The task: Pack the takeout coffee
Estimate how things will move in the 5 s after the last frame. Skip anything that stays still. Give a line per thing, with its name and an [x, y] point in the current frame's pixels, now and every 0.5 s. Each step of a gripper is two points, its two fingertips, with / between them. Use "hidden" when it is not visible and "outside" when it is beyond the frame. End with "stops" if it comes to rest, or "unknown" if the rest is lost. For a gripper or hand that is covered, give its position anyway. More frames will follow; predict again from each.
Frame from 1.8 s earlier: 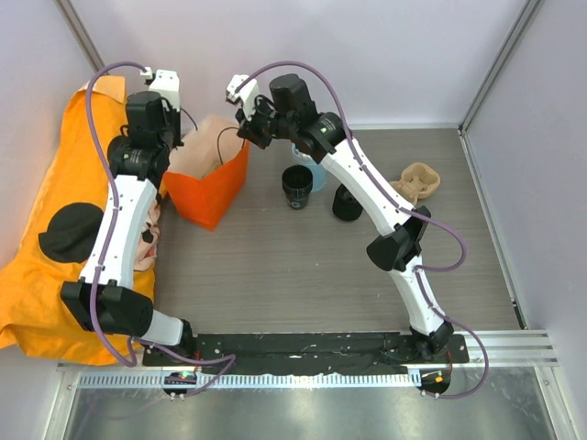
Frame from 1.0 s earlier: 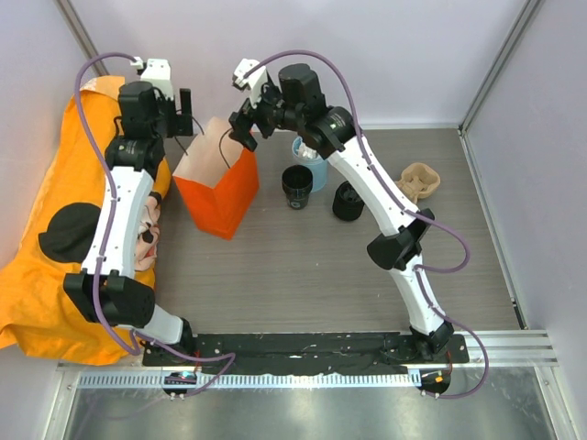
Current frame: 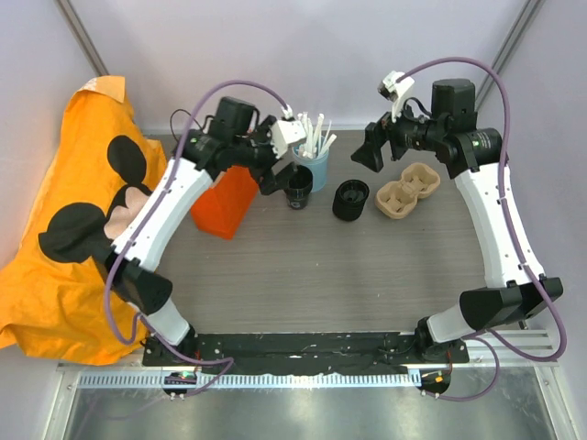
robot's left gripper: [275, 154]/[287, 185] [297, 177]/[299, 192] [303, 178]/[305, 189] [303, 180]/[304, 191] [301, 184]/[302, 192] [300, 189]/[301, 193] [300, 189]/[301, 192] [300, 189]/[301, 191] [301, 190]/[301, 190] [301, 186]/[301, 187] [295, 190]/[296, 190]
robot's right gripper: [353, 155]/[375, 132] [367, 176]/[388, 159] [371, 176]/[391, 161] stops

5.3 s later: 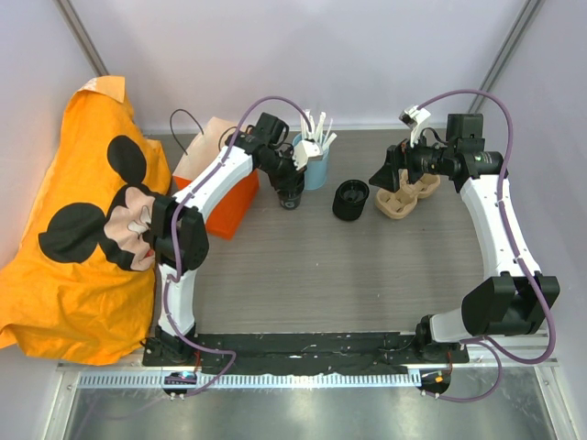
black coffee cup: [289, 186] [289, 186] [289, 186] [289, 186] [289, 186] [289, 186] [289, 186] [289, 185] [290, 181] [290, 180] [290, 169]
robot's left gripper: [295, 189]/[295, 190] [295, 188]/[296, 190] [295, 185]/[296, 188] [295, 186]/[296, 190] [295, 189]/[296, 193] [295, 190]/[296, 192] [296, 190]/[296, 190] [295, 188]/[295, 189] [295, 180]/[295, 180] [293, 182]/[293, 182] [294, 173]/[294, 173]

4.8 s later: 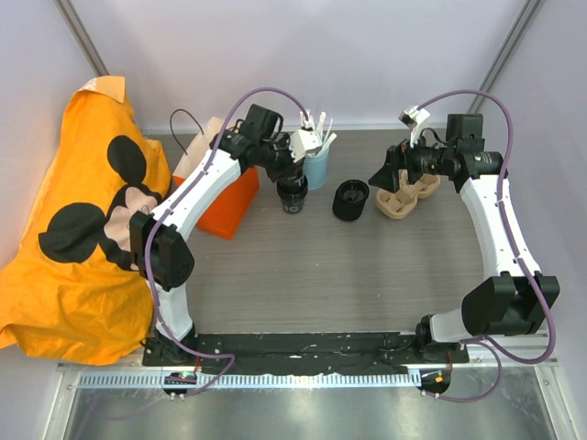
black coffee cup: [290, 170] [290, 166] [295, 159] [305, 191] [315, 225] [318, 237] [321, 236] [321, 240] stops
robot's left gripper: [294, 174]/[294, 174] [294, 169]/[294, 170] [299, 163]/[299, 163] [318, 203]/[318, 204] [319, 231]/[319, 231] [322, 243]/[322, 244] [326, 242]/[326, 242] [326, 248]/[326, 249] [327, 248]/[327, 250] [326, 249]/[326, 251] [324, 250]/[325, 256]
robot's right gripper: [371, 181]/[389, 165] [370, 180]/[389, 165] [370, 180]/[389, 165] [379, 174]/[400, 159] [400, 167]/[424, 155] [401, 172]/[426, 159] stops

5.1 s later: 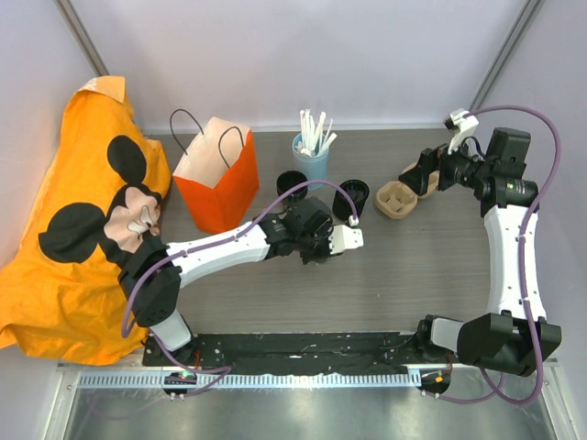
black cup lid: [352, 192] [352, 192] [352, 192] [352, 192] [352, 193] [350, 195] [349, 185] [352, 176] [348, 174] [337, 199] [337, 200]
robot's left gripper: [324, 249]/[325, 256] [328, 212]/[333, 240] [287, 157]/[305, 190] [259, 148]/[282, 177] [257, 149]/[280, 177] [255, 148]/[279, 176] [256, 149]/[280, 177] [259, 155]/[275, 189] [291, 177]/[282, 213] [333, 169]/[319, 196] [335, 189]/[322, 207]
robot's right gripper: [402, 176]/[427, 163] [398, 168]/[423, 159] [366, 174]/[389, 169] [355, 187]/[375, 183] [359, 192]/[373, 190] [360, 195]/[365, 194] [359, 185]/[361, 185] [362, 174]/[365, 174] [355, 169]/[357, 167] [342, 195]/[343, 192] [342, 196]/[344, 194]

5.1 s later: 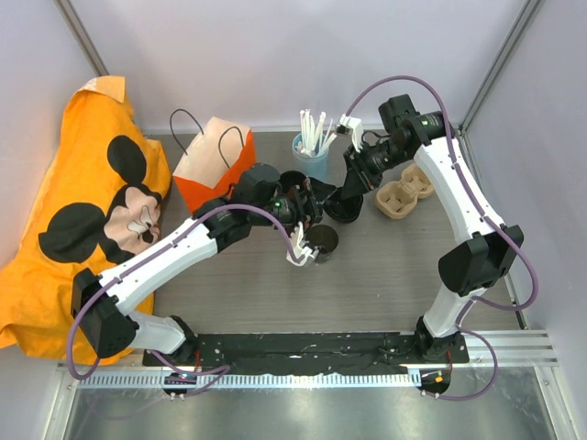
black cup lid: [337, 200] [337, 198] [335, 194] [338, 154] [347, 100] [363, 112] [376, 114] [387, 108] [392, 106] stops
robot's left gripper: [334, 191]/[321, 209] [336, 202]/[326, 214] [333, 203]/[329, 208] [332, 165]/[332, 172] [348, 105]/[354, 112] [360, 120]/[366, 127] [376, 123]/[381, 130] [386, 119]/[391, 125] [390, 116]/[395, 123] [390, 116]/[395, 123] [387, 111]/[397, 122]
robot's right gripper: [342, 196]/[343, 194] [341, 193]/[342, 191] [341, 192]/[342, 190] [372, 151]/[382, 141] [393, 101]/[385, 112] [416, 91]/[397, 106] [422, 97]/[402, 108] [422, 101]/[405, 109] [415, 105]/[403, 111] [410, 109]/[406, 111] [407, 108]/[407, 108]

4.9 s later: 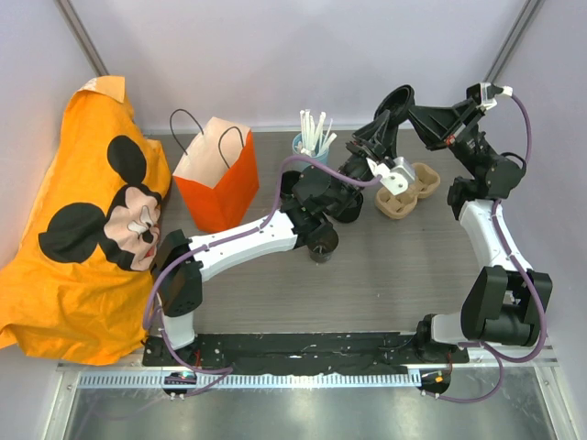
black cup lid: [394, 105] [391, 109] [391, 98] [367, 171] [347, 213] [326, 240] stops
robot's left gripper: [389, 113]/[395, 120] [359, 114]/[383, 146] [225, 93]/[258, 127] [252, 199]/[271, 228] [251, 212]/[265, 242] [231, 226]/[235, 264] stops
robot's right gripper: [407, 108]/[407, 108] [405, 108]/[405, 109] [394, 95]/[394, 95] [359, 180]/[359, 180] [350, 229]/[351, 228] [331, 245]/[331, 245] [320, 244]/[320, 243] stops

